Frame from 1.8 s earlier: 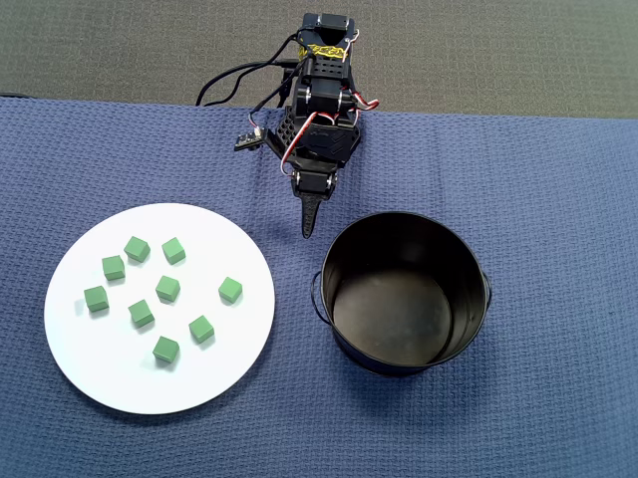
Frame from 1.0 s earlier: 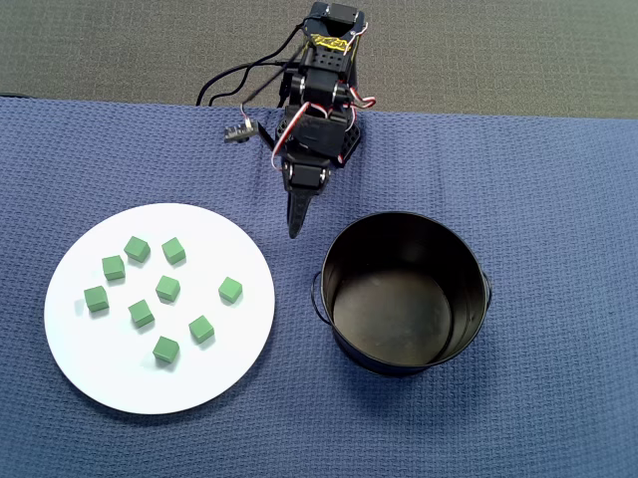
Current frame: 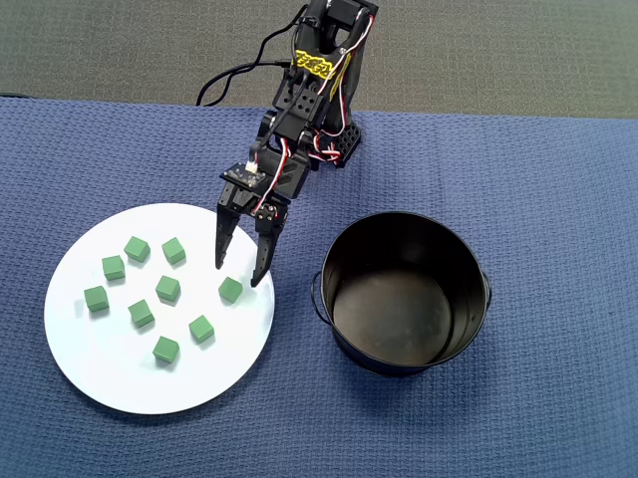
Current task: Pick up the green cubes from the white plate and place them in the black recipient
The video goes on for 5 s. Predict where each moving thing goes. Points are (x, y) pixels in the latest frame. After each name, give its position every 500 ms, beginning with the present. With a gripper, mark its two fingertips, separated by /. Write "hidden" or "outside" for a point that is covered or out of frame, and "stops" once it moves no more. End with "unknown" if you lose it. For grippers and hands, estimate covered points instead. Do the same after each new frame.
green cube: (230, 290) (230, 290) (228, 284) (244, 265) (328, 222) (381, 269) (395, 286) (406, 300) stops
gripper: (220, 275)/(238, 284) (221, 290)/(239, 299) (220, 295)/(224, 297) (224, 273)/(227, 275) (322, 230)/(323, 231) (380, 266)/(384, 269) (339, 256)/(359, 260) (230, 285)/(247, 294) (202, 305)/(208, 318) (187, 318)/(191, 333) (193, 317)/(209, 331)

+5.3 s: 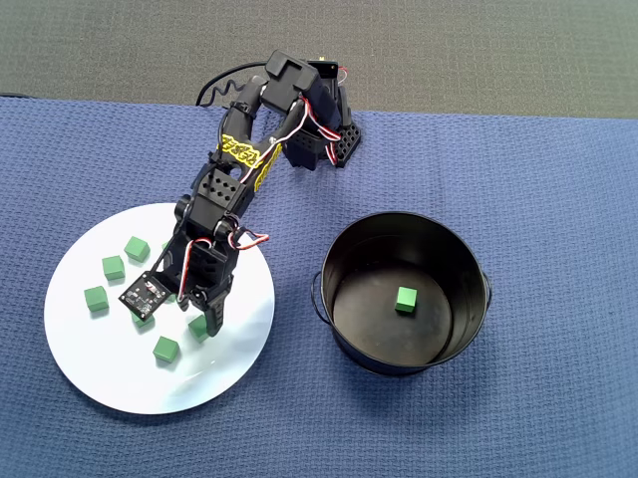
green cube: (200, 328) (198, 326) (238, 288) (278, 251) (350, 300) (423, 349) stops
gripper: (187, 317)/(203, 330) (184, 325)/(195, 336) (178, 324)/(180, 326) (262, 256)/(263, 258) (390, 268)/(407, 282) (272, 274)/(273, 277) (184, 241)/(184, 241) (166, 241)/(187, 259) (169, 237)/(191, 253) (162, 243)/(177, 256) (155, 249)/(167, 260)

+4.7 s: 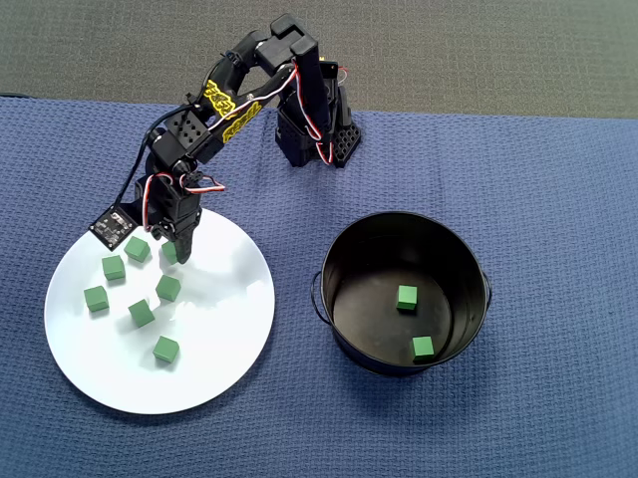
green cube: (173, 250) (172, 248) (170, 247) (169, 247) (170, 247) (165, 247) (209, 239) (321, 276) (399, 333) (397, 356) (397, 356)
gripper: (158, 246)/(171, 258) (155, 249)/(165, 259) (158, 250)/(166, 257) (158, 250)/(167, 260) (164, 247)/(172, 255) (163, 247)/(165, 249) (181, 238)/(182, 240) (341, 255)/(342, 257) (358, 275)/(380, 300) (179, 249)/(201, 270) (187, 253)/(187, 269)

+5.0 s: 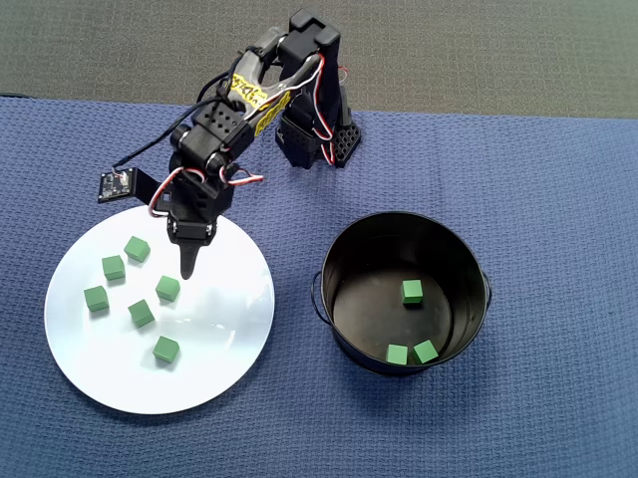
green cube: (167, 288) (168, 288) (168, 289) (169, 288) (171, 283) (171, 269) (263, 269) (352, 280) (386, 289) stops
gripper: (187, 253)/(187, 269) (183, 270)/(179, 286) (182, 277)/(177, 293) (174, 273)/(169, 289) (174, 274)/(171, 285) (172, 272)/(172, 275) (230, 255)/(229, 257) (389, 264)/(390, 266) (313, 268)/(320, 289) (135, 248)/(147, 270) (146, 223)/(169, 240)

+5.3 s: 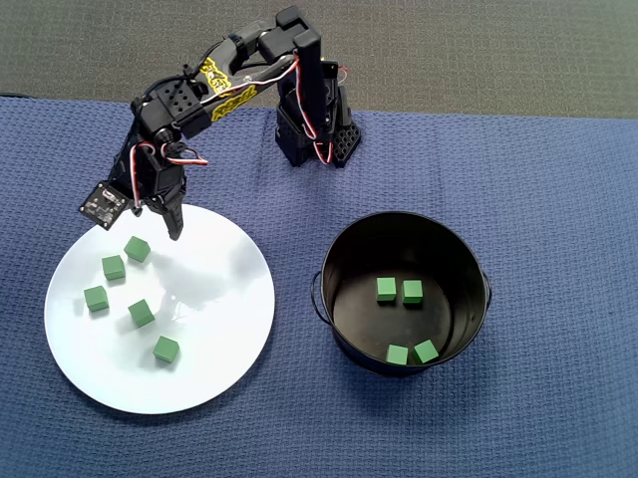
green cube: (137, 249) (137, 249) (137, 249) (136, 249) (131, 247) (126, 246) (128, 238) (161, 232) (229, 227) (341, 234) (352, 304)
gripper: (139, 222)/(161, 237) (137, 226)/(162, 238) (129, 235)/(158, 248) (120, 240)/(145, 252) (117, 245)/(138, 256) (116, 249)/(125, 254) (116, 249)/(119, 251) (127, 240)/(129, 243) (230, 227)/(232, 230) (343, 216)/(352, 226) (290, 233)/(298, 242)

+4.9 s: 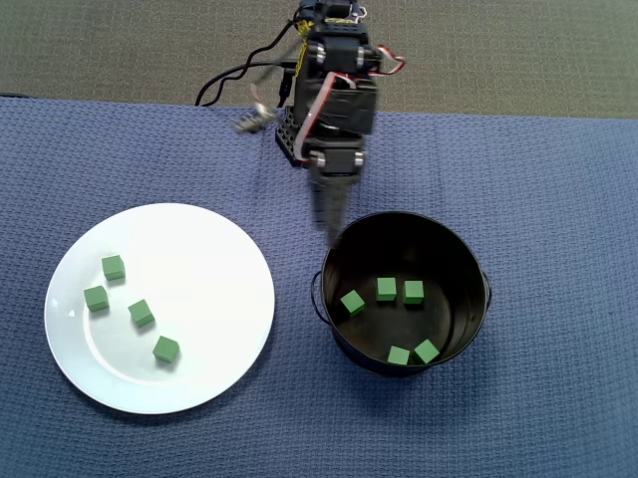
green cube: (141, 313) (141, 313) (141, 313) (141, 313) (141, 313) (141, 313) (140, 312) (138, 307) (151, 288) (226, 237) (390, 232)
gripper: (319, 234)/(326, 243) (156, 252)/(154, 267) (149, 276)/(148, 295) (117, 300)/(130, 318) (116, 309)/(131, 326) (123, 307)/(137, 322) (130, 307)/(142, 322) (129, 307)/(133, 312) (130, 298)/(132, 301) (224, 243)/(224, 245) (391, 235)/(392, 237)

